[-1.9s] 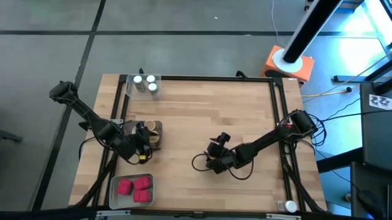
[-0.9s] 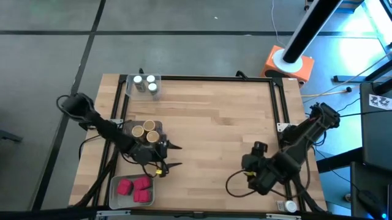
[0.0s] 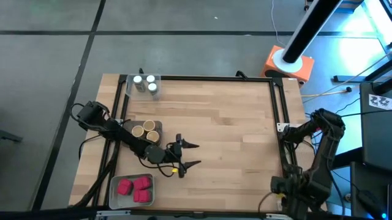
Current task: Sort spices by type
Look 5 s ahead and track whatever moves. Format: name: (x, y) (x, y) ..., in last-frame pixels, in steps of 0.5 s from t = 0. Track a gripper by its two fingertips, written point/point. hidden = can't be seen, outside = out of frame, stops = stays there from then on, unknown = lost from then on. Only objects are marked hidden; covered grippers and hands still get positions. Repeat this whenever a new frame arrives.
robot's left gripper: (200, 147)/(201, 160) (200, 145)/(202, 159) (200, 145)/(202, 159) (200, 145)/(202, 159) (198, 147)/(200, 160) (194, 148)/(196, 162) (186, 146)/(188, 159) (188, 141)/(190, 154) (188, 138)/(191, 151) (189, 133)/(193, 146) (196, 119)/(200, 130)
robot's right gripper: (284, 198)/(286, 182) (289, 211)/(290, 194) (292, 214)/(291, 197) (286, 208)/(286, 198) (257, 174)/(256, 165) (239, 141)/(238, 132) (229, 125)/(229, 117) (220, 120)/(222, 112) (219, 121)/(220, 114) (227, 124)/(228, 112) (231, 127)/(232, 114)

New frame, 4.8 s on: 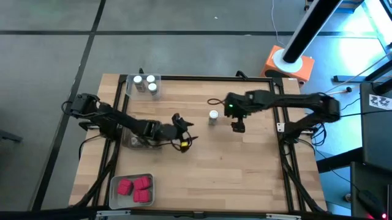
white-capped spice bottle: (213, 118) (213, 118) (213, 118) (212, 118) (212, 117) (210, 113) (197, 98) hidden hidden hidden (142, 87)
robot's left gripper: (194, 126)/(198, 138) (202, 112)/(205, 123) (214, 104)/(215, 115) (217, 109)/(217, 120) (216, 111)/(216, 120) (216, 111)/(216, 117) (201, 91)/(204, 98) (179, 78)/(183, 85) (158, 75)/(164, 81) (141, 77)/(148, 80) (139, 80)/(146, 82)

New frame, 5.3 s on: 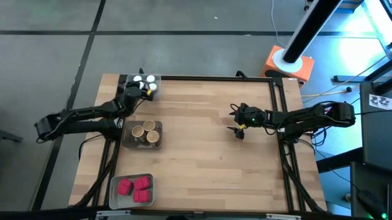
robot's left gripper: (138, 82)/(145, 84) (134, 85)/(142, 86) (136, 83)/(144, 85) (153, 84)/(159, 88) (168, 105)/(168, 105) (160, 114)/(160, 114) (157, 115)/(157, 115) (155, 115)/(155, 115) stops
robot's right gripper: (227, 127)/(229, 114) (227, 126)/(229, 114) (227, 126)/(229, 114) (226, 128)/(229, 116) (224, 126)/(226, 114) (226, 116)/(227, 113) (232, 106)/(232, 106) (235, 103)/(235, 103) (236, 104)/(236, 104) (236, 104)/(236, 104) (240, 107)/(240, 107)

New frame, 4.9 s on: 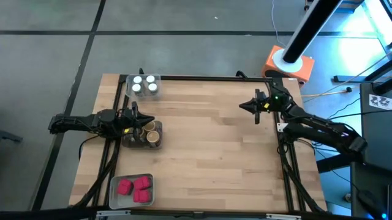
robot's right gripper: (239, 105)/(239, 105) (242, 106)/(242, 106) (242, 112)/(242, 111) (247, 110)/(247, 110) (248, 112)/(248, 111) (247, 116)/(247, 115) stops

